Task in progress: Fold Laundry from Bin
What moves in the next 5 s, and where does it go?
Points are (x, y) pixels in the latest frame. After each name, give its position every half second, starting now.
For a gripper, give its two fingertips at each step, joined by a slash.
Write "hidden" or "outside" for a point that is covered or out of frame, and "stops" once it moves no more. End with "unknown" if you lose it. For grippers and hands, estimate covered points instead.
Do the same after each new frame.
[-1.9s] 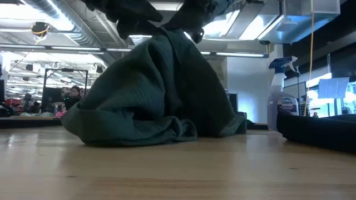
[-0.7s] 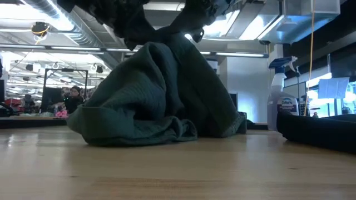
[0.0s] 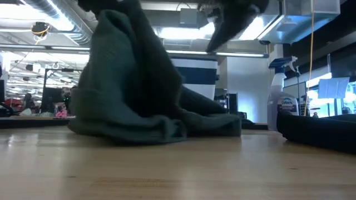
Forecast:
green shirt: (142, 90) (129, 87) (135, 85) (140, 83) (141, 80) (146, 56) (162, 59) (157, 57) (163, 51) (165, 46) (166, 42)
robot's left gripper: (129, 16)/(129, 16) (130, 14)/(130, 14) (137, 11)/(137, 11) (139, 6)/(139, 6) (136, 5)/(136, 5) outside outside outside outside outside outside
robot's right gripper: (211, 51)/(208, 54) (198, 82)/(197, 83) (173, 82)/(178, 84) (165, 73)/(179, 84) (172, 64)/(172, 65) outside outside outside outside outside outside

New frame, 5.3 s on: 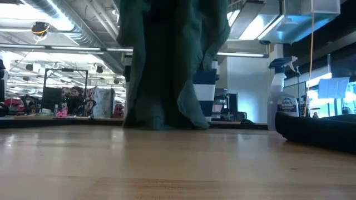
green shirt: (167, 39) (153, 55) (139, 72) (148, 108) (159, 149) (146, 150) (122, 149) (142, 152) (161, 154) stops
robot's left gripper: outside outside outside outside (31, 90)/(11, 90) outside outside (81, 44)/(79, 44) (89, 51)/(88, 51) (94, 74)/(93, 74) (115, 83)/(115, 83)
robot's right gripper: outside (216, 1)/(216, 1) (231, 25)/(231, 26) (284, 35)/(249, 55) (221, 74)/(217, 80) (229, 93)/(226, 95) (237, 100)/(234, 102) (246, 156)/(242, 156) (344, 140)/(323, 147) (185, 46)/(184, 51) (167, 77)/(168, 79)

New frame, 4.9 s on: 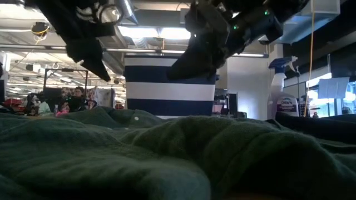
green shirt: (161, 154) (161, 154) (161, 154) (166, 156) (170, 156) stops
robot's left gripper: (109, 81)/(109, 81) (117, 100)/(117, 100) (115, 126)/(115, 126) (108, 122)/(108, 122) (111, 110)/(111, 110) (117, 95)/(117, 95) (102, 120)/(102, 120) (96, 127)/(96, 127) (94, 114)/(94, 114) (92, 112)/(92, 112) (85, 117)/(86, 117)
robot's right gripper: (168, 75)/(169, 78) (154, 86)/(154, 88) (153, 133)/(154, 134) (178, 148)/(178, 150) (210, 156)/(206, 160) (177, 103)/(176, 105) (213, 105)/(214, 105) (233, 130)/(234, 129) (239, 129)/(241, 128) (240, 128)/(242, 128) (234, 128)/(236, 128)

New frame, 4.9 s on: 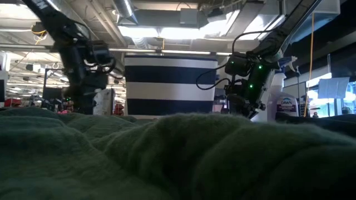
robot's left gripper: (90, 117)/(91, 117) (79, 114)/(84, 114) (82, 128)/(89, 126) (86, 129)/(87, 129) (107, 109)/(107, 109) (127, 67)/(127, 67) (98, 88)/(98, 90) (104, 77)/(105, 78) (79, 91)/(78, 92) outside outside
robot's right gripper: (236, 128)/(238, 128) (224, 122)/(225, 123) (221, 120)/(222, 121) (217, 117)/(218, 118) (217, 117)/(217, 117) (216, 116)/(217, 117) (216, 116)/(217, 117) (214, 111)/(215, 112) (206, 92)/(205, 92) (211, 89)/(210, 90) (228, 101)/(227, 101)

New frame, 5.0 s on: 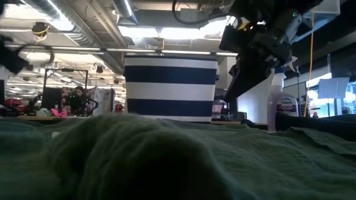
robot's left gripper: outside (72, 41)/(56, 26) (91, 100)/(75, 97) (108, 78)/(96, 67) (126, 63)/(118, 52) (146, 46)/(142, 34) (145, 45)/(140, 33) (143, 43)/(137, 31) (143, 44)/(137, 31) (143, 46)/(137, 34) (143, 47)/(137, 35)
robot's right gripper: (228, 101)/(227, 101) (275, 76)/(267, 77) outside/(349, 112) outside/(352, 132) outside/(337, 152) (316, 118)/(311, 115) outside/(355, 106) outside outside outside outside/(347, 144)

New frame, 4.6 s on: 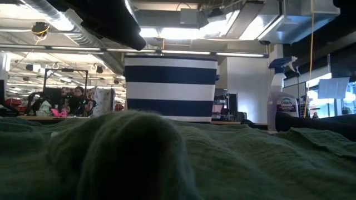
green shirt: (171, 158) (172, 159) (172, 159) (172, 159) (171, 159) (172, 159) (172, 159) (172, 159) (175, 158) (171, 147) (153, 126)
robot's left gripper: (143, 46)/(137, 34) (143, 47)/(137, 36) (143, 48)/(138, 37) (143, 48)/(138, 37) (143, 48)/(137, 37) (144, 48)/(139, 37) (144, 48)/(139, 37) (143, 48)/(137, 38) (142, 49)/(137, 38) (143, 48)/(138, 37) (175, 5)/outside
robot's right gripper: outside outside/(342, 153) outside/(337, 126) outside outside (353, 108)/(350, 107) outside outside/(329, 146) outside/(348, 161) (325, 69)/(323, 68) (228, 43)/(228, 43)

